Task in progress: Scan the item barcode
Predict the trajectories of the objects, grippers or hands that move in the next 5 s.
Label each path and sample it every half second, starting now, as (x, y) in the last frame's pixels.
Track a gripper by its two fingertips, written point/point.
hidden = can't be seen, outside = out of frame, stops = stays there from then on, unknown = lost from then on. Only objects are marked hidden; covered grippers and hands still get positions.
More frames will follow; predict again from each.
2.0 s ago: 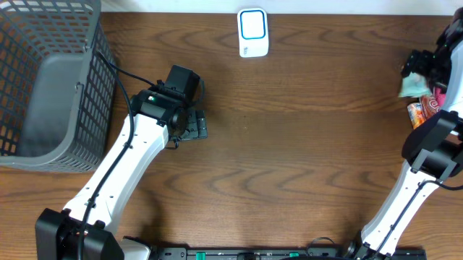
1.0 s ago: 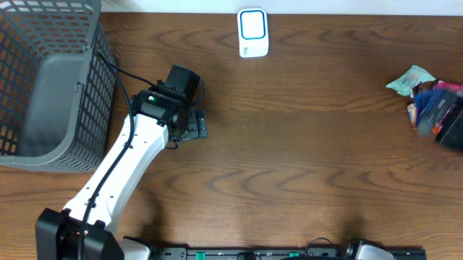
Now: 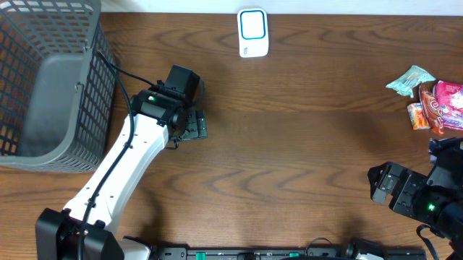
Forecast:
robot's right gripper: (371, 172)/(416, 189) (372, 165)/(419, 180) (349, 170)/(394, 171) (327, 163)/(367, 154) (320, 162)/(358, 152) (316, 156)/(352, 145) (329, 148)/(369, 143) (332, 148)/(371, 147) stops

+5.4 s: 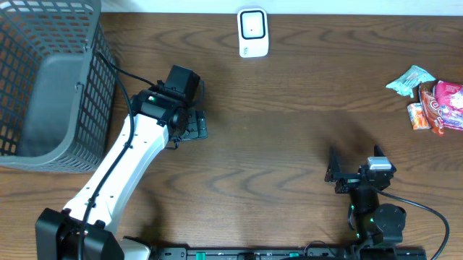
robot's left gripper: (159, 133)/(195, 129) (159, 133)/(195, 129) (159, 133)/(195, 129) (154, 128)/(193, 123) (146, 126)/(186, 119) (133, 134)/(176, 127) (128, 139)/(171, 137) (132, 136)/(174, 139) (122, 144)/(162, 144) (112, 139)/(152, 137) (112, 139)/(150, 136)

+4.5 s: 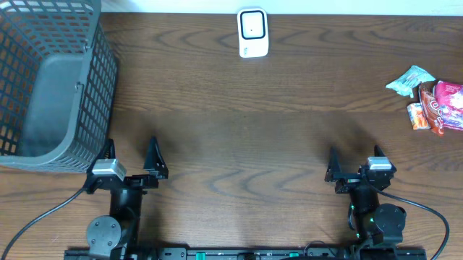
robot's left gripper: (112, 139)/(152, 137) (112, 139)/(150, 136) (121, 148)/(158, 146) stops

